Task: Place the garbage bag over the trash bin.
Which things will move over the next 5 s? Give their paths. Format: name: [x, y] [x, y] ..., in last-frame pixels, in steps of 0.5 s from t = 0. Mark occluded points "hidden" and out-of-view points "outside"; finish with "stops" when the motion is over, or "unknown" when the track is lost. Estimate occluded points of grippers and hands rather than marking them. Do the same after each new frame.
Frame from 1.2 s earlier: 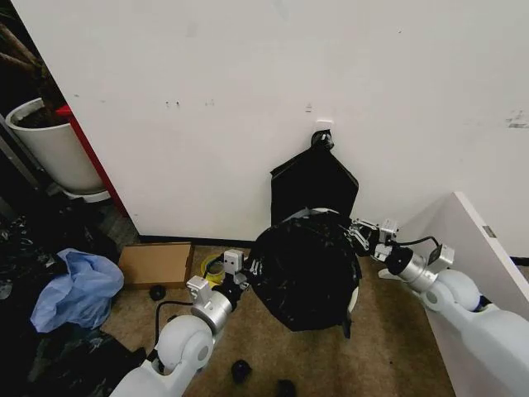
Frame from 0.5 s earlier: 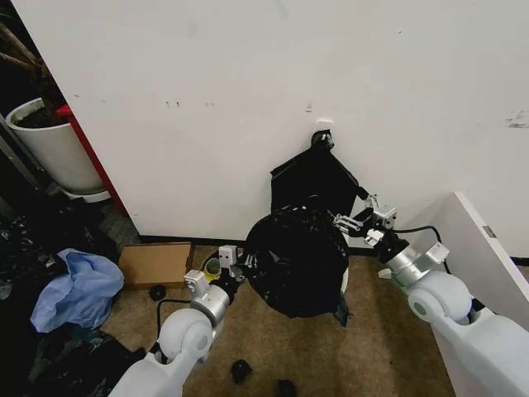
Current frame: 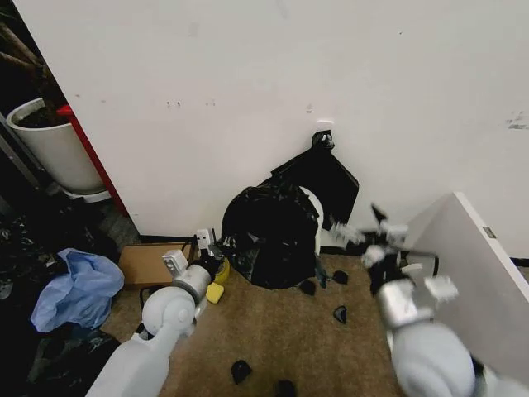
open black garbage bag: [270, 237] [262, 222] [261, 223] [260, 223] [263, 226] [265, 225] [272, 235] [278, 251] [283, 270] [288, 289] [285, 306]
white trash bin: [274, 236] [266, 223] [266, 223] [265, 223] [267, 224] [269, 225] [275, 234] [279, 248] [283, 267] [288, 285] [285, 301]
robot's left gripper: [236, 231] [228, 225] [227, 226] [226, 226] [229, 226] [230, 226] [232, 230] [238, 234] [239, 237] [250, 277] [247, 307]
robot's right gripper: [354, 212] [331, 258] [322, 263] [317, 267] [317, 266] [321, 264] [334, 259] [337, 253] [335, 261] [399, 226] [365, 244]

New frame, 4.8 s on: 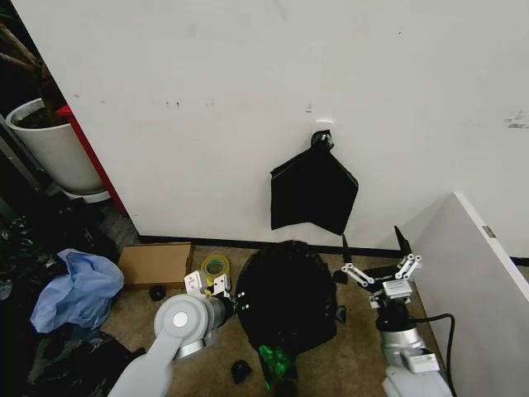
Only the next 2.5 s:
white trash bin: [286, 297] [284, 306] [288, 306] [291, 307] stops
robot's left gripper: [247, 300] [247, 313] [249, 310] [244, 294] [218, 242] [213, 254]
robot's right gripper: [372, 240] [364, 249] [361, 249] [362, 246] [383, 251] [389, 250]

